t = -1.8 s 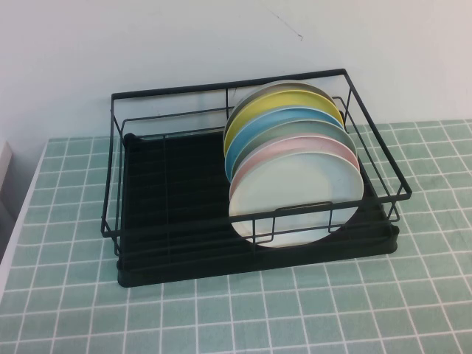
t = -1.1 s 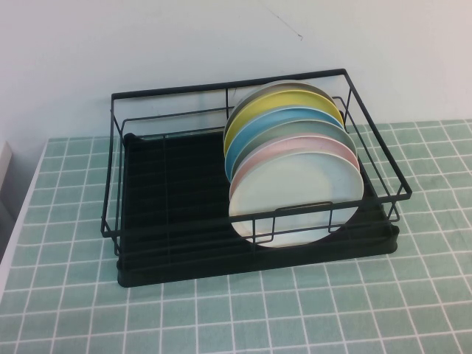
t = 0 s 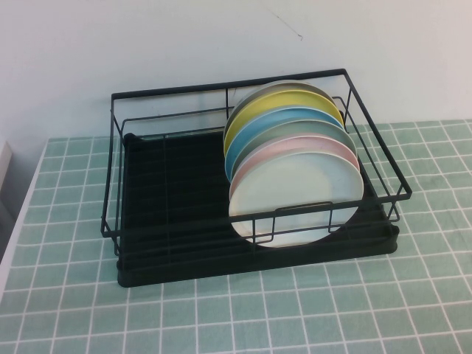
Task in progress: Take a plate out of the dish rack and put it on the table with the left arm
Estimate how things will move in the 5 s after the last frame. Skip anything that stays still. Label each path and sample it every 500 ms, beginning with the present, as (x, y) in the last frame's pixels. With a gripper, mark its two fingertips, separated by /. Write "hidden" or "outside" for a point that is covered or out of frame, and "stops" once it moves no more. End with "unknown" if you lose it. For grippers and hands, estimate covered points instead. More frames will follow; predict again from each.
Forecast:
black robot gripper: outside outside outside outside outside outside (133, 211)/(125, 195) (141, 209)/(134, 184) (167, 182)/(176, 150) (218, 192)/(227, 162) (263, 206)/(267, 180)

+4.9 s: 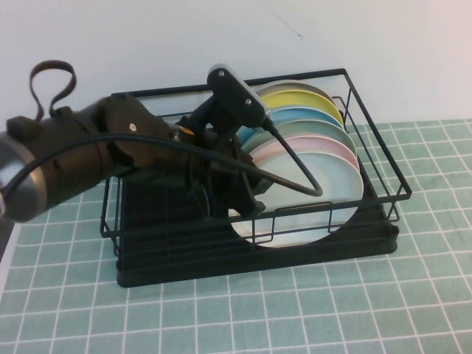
white plate: (296, 200) (300, 182) (329, 150) (352, 179) (320, 283) (307, 307) (305, 311) (304, 315) stops
black robot gripper: (263, 208)/(268, 183) (263, 199)/(263, 168) (267, 173)/(272, 147) (271, 201)/(279, 183) (267, 301)/(262, 276) (253, 325)/(255, 293) (190, 297)/(203, 253) (128, 270)/(151, 212) (38, 345)/(70, 228) (39, 353)/(77, 268) outside

